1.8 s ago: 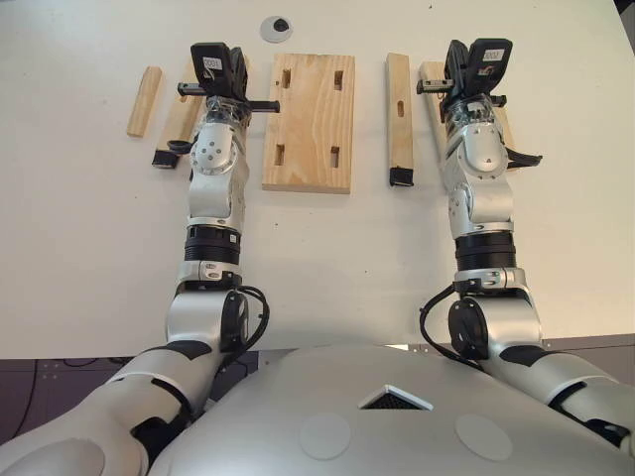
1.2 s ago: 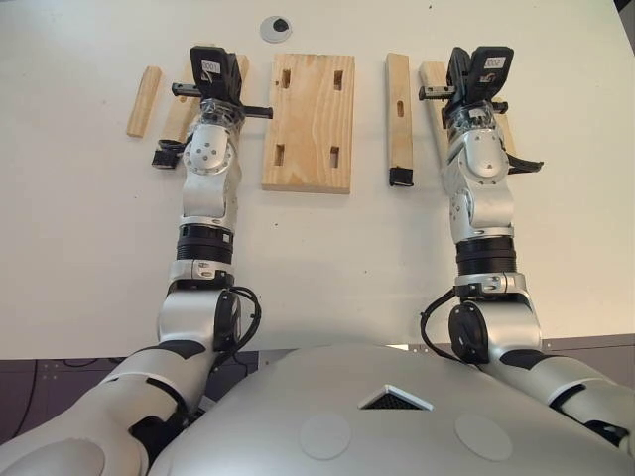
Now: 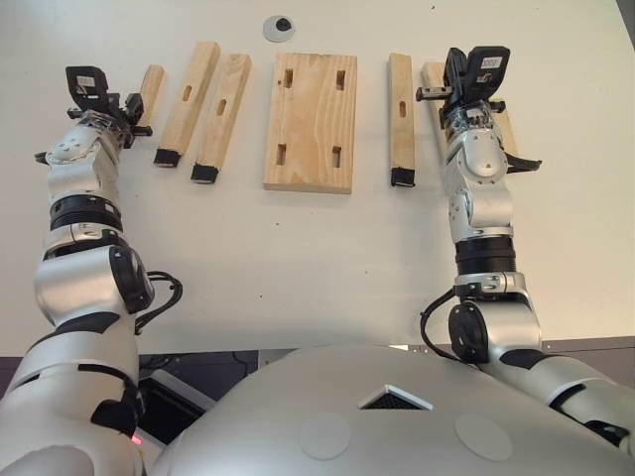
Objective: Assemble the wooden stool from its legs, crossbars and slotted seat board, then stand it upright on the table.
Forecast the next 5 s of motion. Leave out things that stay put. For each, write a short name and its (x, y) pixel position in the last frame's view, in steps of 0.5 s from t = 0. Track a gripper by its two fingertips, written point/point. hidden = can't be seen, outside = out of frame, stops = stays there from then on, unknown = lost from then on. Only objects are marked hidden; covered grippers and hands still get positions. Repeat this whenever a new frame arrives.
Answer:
short wooden crossbar: (146, 100) (140, 100) (134, 100) (144, 98) hidden (332, 17) (333, 20) (389, 29) (445, 37) (452, 57) (442, 70)
left gripper: (113, 97)/(137, 94) (116, 110)/(141, 109) (119, 122)/(145, 123) (163, 73)/(182, 73) (250, 0)/(265, 6) (308, 23)/(313, 44) (308, 28)/(311, 52) (314, 45)/(318, 67) (321, 62)/(326, 82) (315, 71)/(322, 89) (310, 74)/(316, 91)
right gripper: (452, 48)/(472, 51) (450, 50)/(470, 53) (449, 52)/(468, 55) (434, 31)/(454, 34) (400, 0)/(420, 1) (377, 0)/(399, 0) (379, 0)/(399, 0) (430, 3)/(446, 0) (481, 7)/(492, 0) (479, 25)/(491, 23) (464, 37)/(478, 39)

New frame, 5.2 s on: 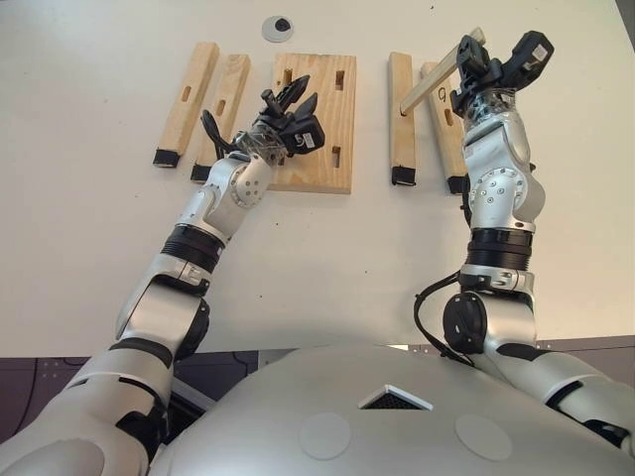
short wooden crossbar: (443, 70) (440, 72) (448, 85) (453, 82) (454, 80) (456, 81) (431, 87) (433, 83) (435, 79) hidden (355, 2)
wooden leg with black tip: (402, 118) (419, 119) (430, 125) (430, 123) (430, 122) (428, 123) (422, 126) (412, 120) (407, 94) (403, 15) (341, 44)
wooden leg marked 9: (449, 127) (450, 128) (454, 130) (454, 128) (454, 127) (453, 127) (454, 127) (462, 125) (469, 123) stops
left gripper: (310, 75)/(316, 92) (310, 77)/(317, 95) (305, 74)/(313, 92) (302, 74)/(310, 91) (299, 74)/(307, 91) (300, 73)/(309, 90) (300, 74)/(309, 91) (285, 55)/(301, 69) (266, 31)/(286, 41) (238, 0)/(260, 0) (241, 0)/(271, 0)
right gripper: (464, 38)/(478, 41) (447, 40)/(465, 44) (449, 70)/(469, 71) (424, 116)/(449, 109) (419, 135)/(446, 125) (420, 137)/(446, 126) (416, 141)/(444, 129) (407, 142)/(436, 132) (399, 119)/(428, 107) (389, 35)/(419, 9) (362, 97)/(380, 51)

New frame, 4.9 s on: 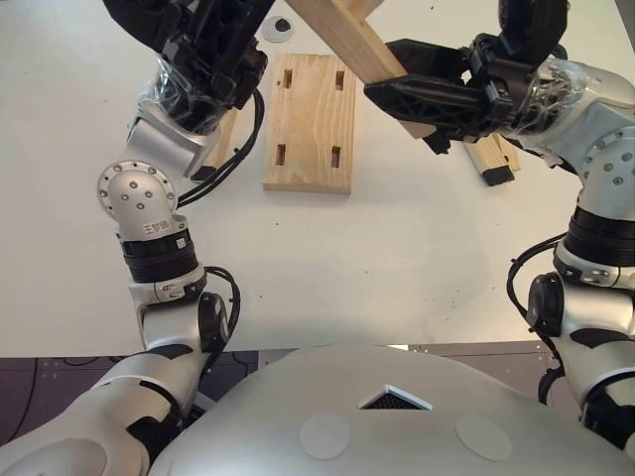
short wooden crossbar: (369, 2) (298, 0) (266, 14) (249, 35) (269, 53) (326, 60) (363, 70) (384, 79) (380, 82) (376, 85) (368, 99)
wooden leg with black tip: (354, 43) (289, 51) (220, 61) (201, 68) (215, 82) (266, 99) (298, 109) (311, 106) (308, 96) (304, 85) (301, 79)
slotted wooden seat board: (311, 123) (311, 123) (311, 123) (311, 123) (326, 124) (359, 121) (382, 119) (386, 117) (376, 118) (365, 120) (351, 121)
left gripper: (258, 0)/(288, 0) (174, 0)/(203, 0) (164, 0)/(189, 0) (162, 12)/(176, 2) (186, 52)/(197, 40) (253, 68)/(265, 81) (293, 86)/(304, 112) (311, 87)/(320, 116) (306, 83)/(317, 108) (302, 80)/(315, 100) (298, 81)/(312, 101)
right gripper: (364, 90)/(387, 44) (351, 122)/(352, 82) (342, 207)/(343, 146) (358, 202)/(364, 148) (359, 194)/(366, 140) (356, 158)/(375, 108) (374, 122)/(410, 83) (401, 101)/(447, 74) (387, 112)/(432, 94) (374, 123)/(417, 114) (358, 131)/(400, 127)

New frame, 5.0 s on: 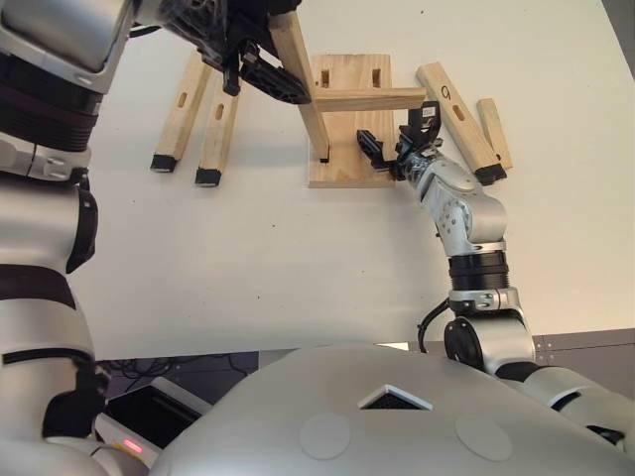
short wooden crossbar: (368, 99) (373, 114) (376, 109) (339, 92) (303, 75) (303, 73) (302, 74) (304, 75) (300, 74) stops
wooden leg with black tip: (301, 79) (306, 100) (312, 88) (281, 70) (250, 53) (248, 50) (246, 52) (250, 53) (245, 51) stops
wooden leg with black tip: (186, 104) (186, 104) (186, 104) (186, 104) (186, 104) (186, 104) (187, 105) (191, 104) hidden hidden (374, 21)
slotted wooden seat board: (351, 121) (352, 123) (354, 123) (342, 115) (330, 106) stops
left gripper: (298, 81)/(312, 101) (303, 104)/(316, 121) (308, 75)/(325, 110) (260, 38)/(277, 55) (213, 0)/(228, 0) outside (180, 119)/(192, 124) (172, 131)/(192, 139) outside outside (332, 20)/(363, 68)
right gripper: (358, 131)/(400, 127) (357, 133)/(400, 130) (358, 134)/(401, 129) (344, 135)/(386, 127) (329, 137)/(371, 125) (329, 137)/(370, 119) (331, 143)/(368, 116) (362, 152)/(397, 120) (399, 31)/(426, 24) outside outside

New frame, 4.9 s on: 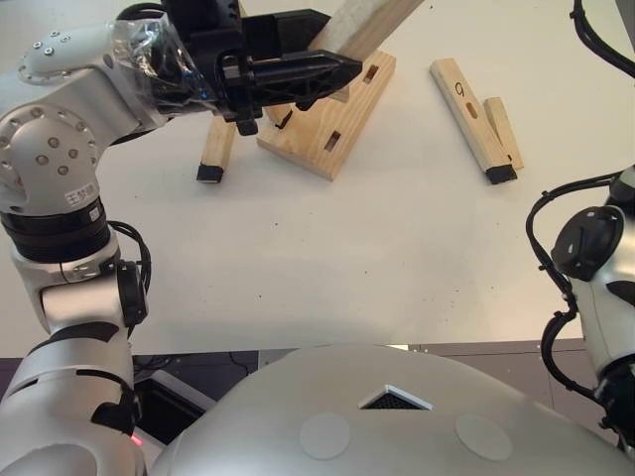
short wooden crossbar: (299, 73) (299, 73) (300, 74) (299, 74) (301, 76) (301, 77) (296, 80) (302, 99) (323, 98) (330, 100) (335, 100)
wooden leg with black tip: (244, 51) (244, 51) (246, 51) (244, 51) (246, 52) (246, 53) (241, 55) (238, 65) (259, 68) (265, 71) (269, 73)
wooden leg with black tip: (375, 20) (372, 26) (340, 12) hidden hidden (417, 50) (410, 61) (418, 82) (423, 90) (422, 84) (418, 83)
slotted wooden seat board: (326, 103) (326, 103) (326, 103) (326, 103) (326, 104) (325, 104) (324, 105) (331, 109) (342, 109) (345, 109) (347, 109)
left gripper: (331, 18)/(363, 66) (332, 26)/(361, 76) (305, 6)/(327, 47) outside outside (185, 0)/(211, 0) (214, 12)/(237, 13) (222, 62)/(250, 65) (244, 63)/(270, 66) (251, 71)/(277, 72) (255, 74)/(282, 73)
right gripper: outside outside outside outside outside (404, 43)/(426, 18) (396, 60)/(416, 35) (408, 87)/(427, 61) (411, 100)/(426, 71) (410, 99)/(421, 65) (406, 103)/(415, 65)

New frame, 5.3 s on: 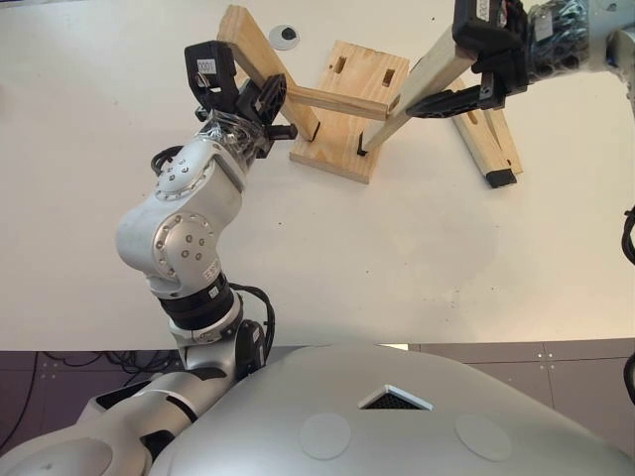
short wooden crossbar: (336, 102) (336, 101) (332, 95) (332, 91) (332, 90) (332, 89) (332, 88) (326, 85) (318, 79) (318, 70) (328, 64)
wooden leg with black tip: (270, 74) (270, 73) (266, 70) (265, 69) (264, 70) (265, 70) (264, 69) (258, 66) (249, 61) (249, 56) (258, 53)
wooden leg with black tip: (417, 89) (417, 86) (415, 76) (413, 72) (411, 77) (408, 81) (406, 82) (399, 79) (388, 75) (391, 61) (402, 56)
slotted wooden seat board: (349, 111) (349, 111) (346, 107) (345, 103) (343, 101) (342, 101) (340, 100) (334, 98) (324, 93) (329, 86) (345, 82)
left gripper: (257, 76)/(284, 74) (257, 74)/(284, 72) (252, 71)/(279, 68) (252, 70)/(278, 67) (251, 70)/(277, 67) (252, 70)/(278, 67) (251, 70)/(277, 66) (246, 69)/(271, 64) (237, 69)/(262, 62) (237, 63)/(262, 55) (245, 58)/(270, 49)
right gripper: (406, 112)/(415, 71) (407, 108)/(416, 68) (405, 90)/(417, 58) (403, 86)/(417, 55) (404, 92)/(418, 59) (401, 96)/(416, 63) (401, 100)/(416, 64) (397, 103)/(412, 66) (386, 104)/(404, 67) (395, 88)/(408, 65) (413, 88)/(423, 70)

